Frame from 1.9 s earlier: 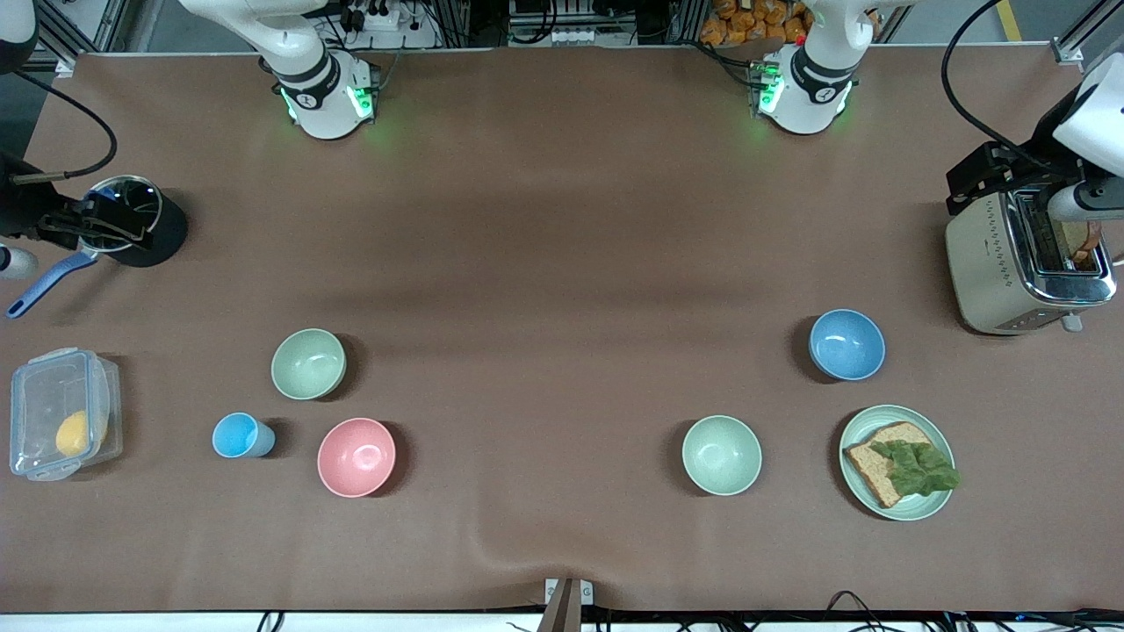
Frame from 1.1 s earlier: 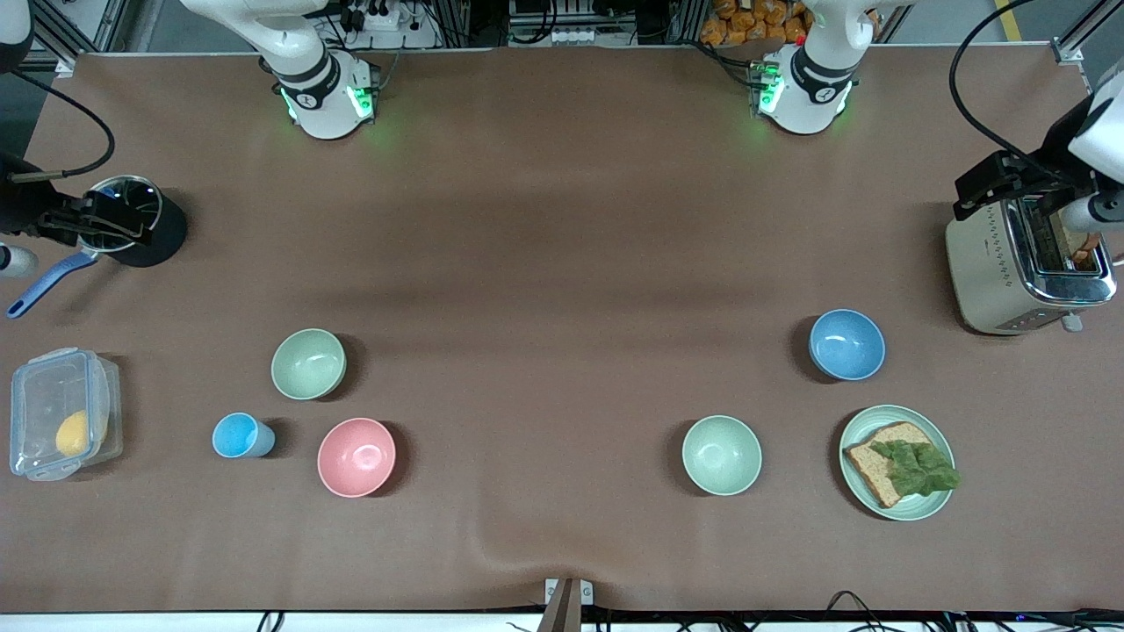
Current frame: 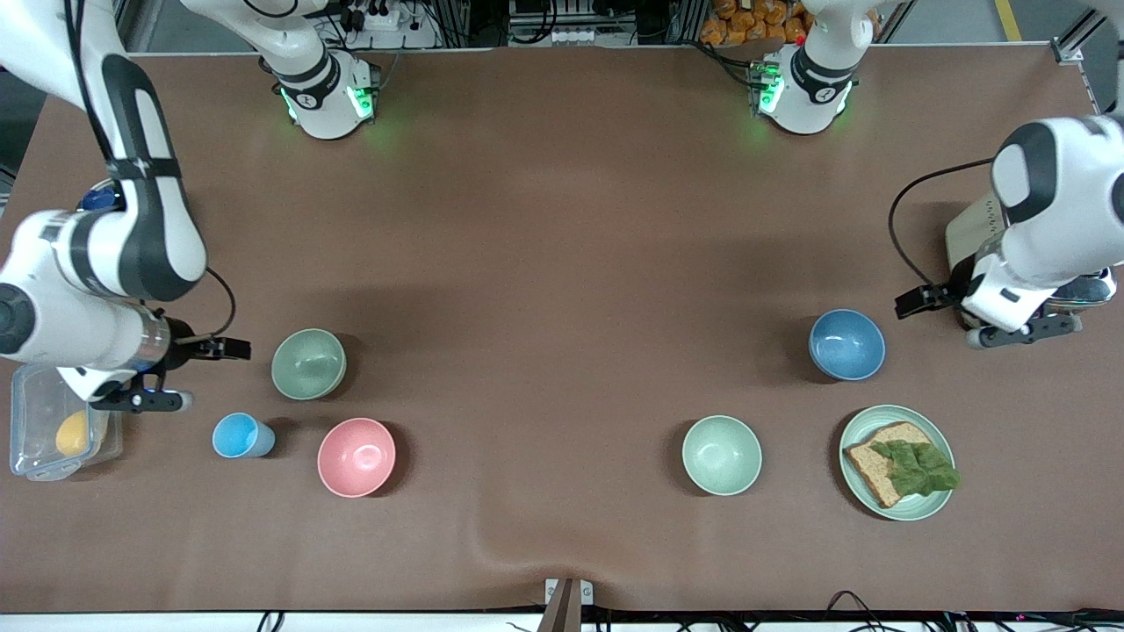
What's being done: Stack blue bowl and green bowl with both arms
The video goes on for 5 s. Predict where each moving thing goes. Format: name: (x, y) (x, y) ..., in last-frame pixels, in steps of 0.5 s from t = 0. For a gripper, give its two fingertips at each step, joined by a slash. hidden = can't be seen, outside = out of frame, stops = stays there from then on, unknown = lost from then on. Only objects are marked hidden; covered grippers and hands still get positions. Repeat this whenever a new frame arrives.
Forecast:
green bowl: (309, 363) (309, 363) (309, 363) (309, 363) (315, 360) (369, 365) (423, 370) (499, 372) (568, 362) (589, 360) (591, 368)
blue bowl: (846, 344) (846, 344) (846, 344) (846, 344) (845, 347) (851, 344) (857, 340) (808, 332) (746, 325) (710, 324) (682, 326)
robot's left gripper: (902, 314)/(954, 305) (872, 336)/(917, 326) (865, 346)/(907, 336) (866, 344)/(890, 339) (875, 343)/(877, 342) (879, 352)/(881, 351) (896, 341)/(898, 341) (846, 328)/(848, 327) (779, 314)/(781, 313) (754, 314)/(755, 313) (720, 312)/(722, 311)
robot's right gripper: (193, 352)/(245, 353) (231, 361)/(279, 362) (251, 359)/(295, 361) (267, 358)/(299, 359) (286, 360)/(291, 360) (318, 355)/(322, 355) (395, 351)/(397, 353) (477, 363)/(480, 365) (541, 350)/(543, 351) (565, 351)/(568, 352) (544, 362)/(570, 376)

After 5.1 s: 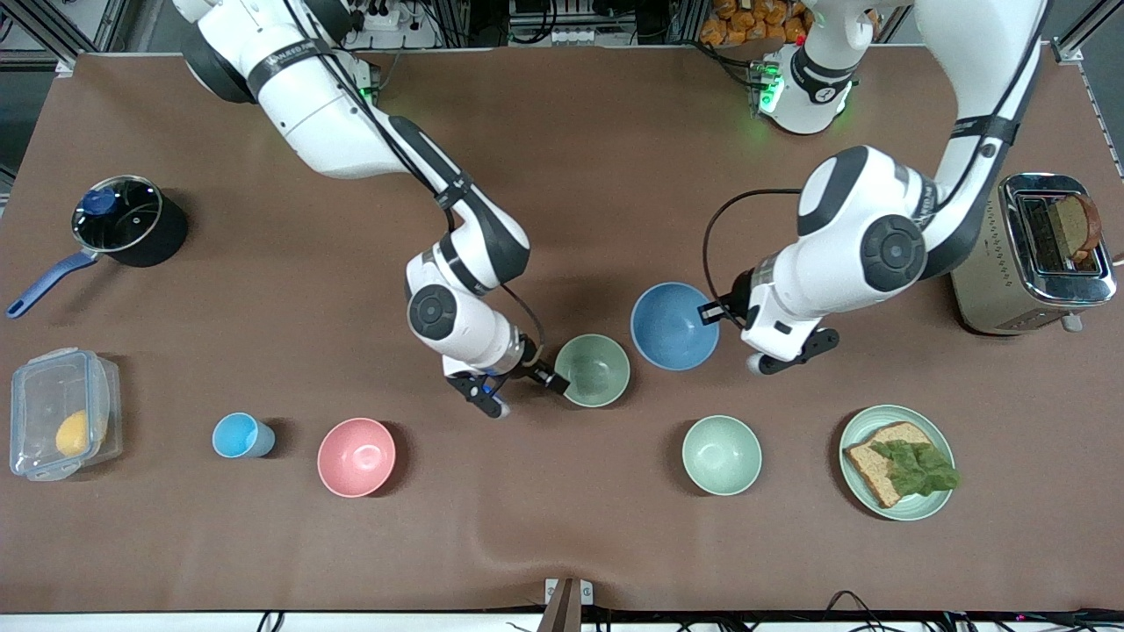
blue bowl: (674, 327) (628, 339) (608, 350) (598, 361) (591, 368) stops
robot's left gripper: (708, 313)/(711, 312) (655, 326)/(657, 325) (643, 335)/(645, 334) (627, 348)/(629, 347) (621, 352)/(623, 351) (622, 356)/(624, 356) (621, 356)/(622, 355) (622, 360)/(629, 356) (614, 370)/(651, 351) (695, 349)/(744, 319) (815, 297)/(868, 264)
robot's right gripper: (532, 363)/(564, 385) (520, 367)/(541, 405) (533, 364)/(550, 404) (539, 365)/(553, 407) (547, 366)/(559, 408) (546, 366)/(557, 408) (547, 365)/(558, 407) (548, 364)/(559, 405) (547, 364)/(559, 405) (541, 370)/(553, 412) (476, 369)/(505, 404)

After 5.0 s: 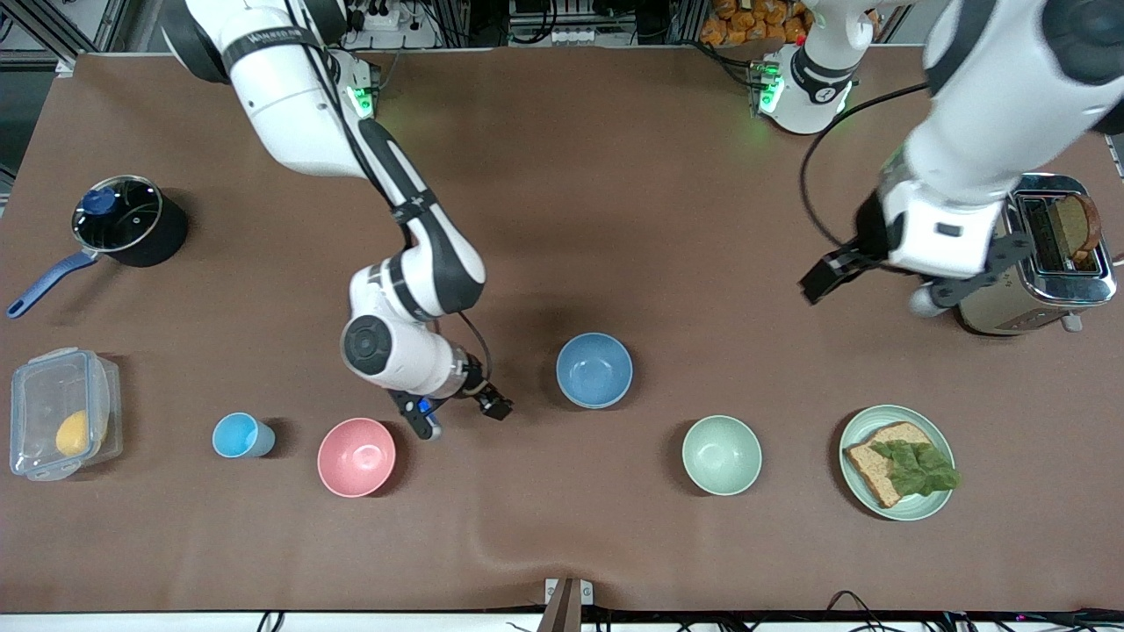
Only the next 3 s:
robot's left gripper: (811, 298)/(864, 266) (940, 254)/(1009, 236) (949, 224)/(1022, 212) (938, 200)/(1015, 191) (933, 193)/(1009, 187) stops
robot's right gripper: (479, 369)/(508, 404) (355, 362)/(398, 380) (232, 355)/(279, 360) (130, 295)/(189, 296) (63, 242)/(126, 243) stops

